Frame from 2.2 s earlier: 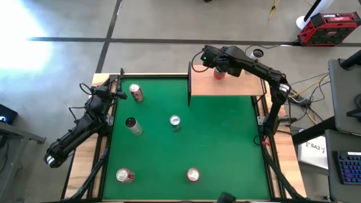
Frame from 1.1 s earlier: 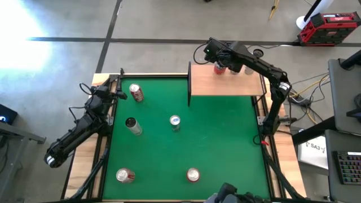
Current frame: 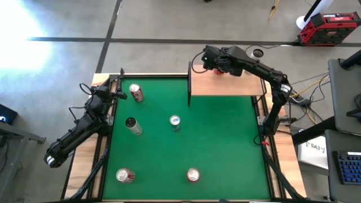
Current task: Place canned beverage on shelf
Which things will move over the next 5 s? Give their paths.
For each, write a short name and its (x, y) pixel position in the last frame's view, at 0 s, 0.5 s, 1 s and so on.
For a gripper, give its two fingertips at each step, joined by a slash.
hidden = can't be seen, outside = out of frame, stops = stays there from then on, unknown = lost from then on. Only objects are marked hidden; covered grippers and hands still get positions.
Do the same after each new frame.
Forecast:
robot's right gripper: (214, 65)/(228, 69) (206, 96)/(221, 95) (202, 124)/(216, 123) (196, 152)/(209, 150) (188, 173)/(197, 165) (191, 184)/(199, 173) (191, 187)/(199, 174) (186, 183)/(196, 171) (183, 179)/(194, 169) (184, 178)/(194, 170) (187, 173)/(198, 164)

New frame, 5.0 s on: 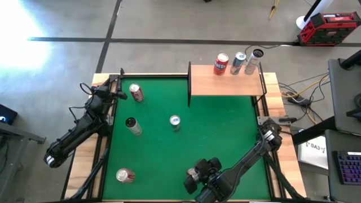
red Fanta can: (192, 175) (192, 175) (192, 175) (192, 175) (193, 171) (195, 147) (201, 116) (214, 99) (219, 87) (222, 80) (222, 80)
robot's right gripper: (187, 173)/(198, 164) (189, 178)/(201, 170) (186, 184)/(199, 175) (184, 179)/(197, 171) (186, 176)/(196, 171) (188, 151)/(200, 147) (195, 114)/(207, 114) (211, 95)/(223, 96) (215, 82)/(227, 84) (215, 79)/(227, 80) (214, 78)/(225, 79)

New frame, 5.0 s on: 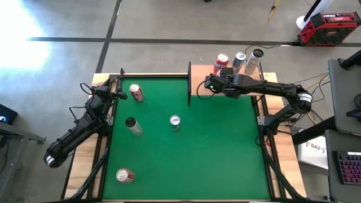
slim teal can: (175, 123) (175, 123) (175, 123) (175, 123) (175, 123) (175, 123) (175, 123) (175, 123) (175, 123) (175, 123) (194, 117)
robot's right gripper: (214, 78)/(225, 79) (214, 78)/(225, 79) (213, 77)/(227, 79) (213, 81)/(227, 83) (210, 102)/(224, 103) (193, 121)/(206, 118) (175, 133)/(188, 127) (169, 125)/(183, 121) (168, 122)/(181, 119) (172, 121)/(180, 120) (186, 118)/(195, 117)

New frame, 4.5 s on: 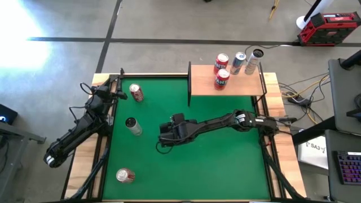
slim teal can: (175, 123) (194, 117) (213, 111) (232, 100) (244, 87) (241, 82) (239, 80) stops
robot's right gripper: (172, 121)/(180, 120) (186, 118)/(195, 117) (206, 109)/(215, 109) (227, 96)/(235, 98) (238, 83)/(246, 86) (236, 77)/(244, 80) (235, 75)/(243, 78) (233, 74)/(242, 76) (233, 74)/(241, 76) (232, 73)/(245, 77) (232, 84)/(246, 88)

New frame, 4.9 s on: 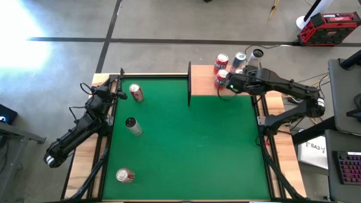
robot's right gripper: (233, 80)/(247, 83) (219, 106)/(233, 107) (202, 120)/(215, 118) (204, 122)/(211, 116) (211, 129)/(212, 120) (214, 126)/(214, 117) (215, 121)/(216, 114) (215, 117)/(217, 109) (217, 118)/(220, 110) (225, 117)/(227, 110) (226, 117)/(228, 109)

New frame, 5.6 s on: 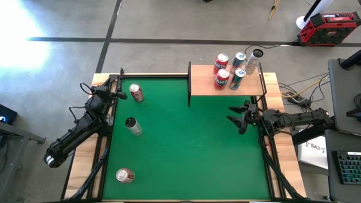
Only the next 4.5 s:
dark red soda can: (136, 92) (136, 92) (136, 92) (136, 92) (136, 92) (136, 92) (136, 92) (140, 89) (151, 78) (160, 70)
robot's left gripper: (111, 78)/(121, 80) (115, 81)/(121, 80) (124, 83)/(129, 83) (124, 86)/(132, 83) (129, 90)/(140, 86) (130, 91)/(143, 87) (132, 93)/(142, 88) (136, 88)/(145, 85) (145, 75)/(155, 74) (157, 66)/(167, 67)

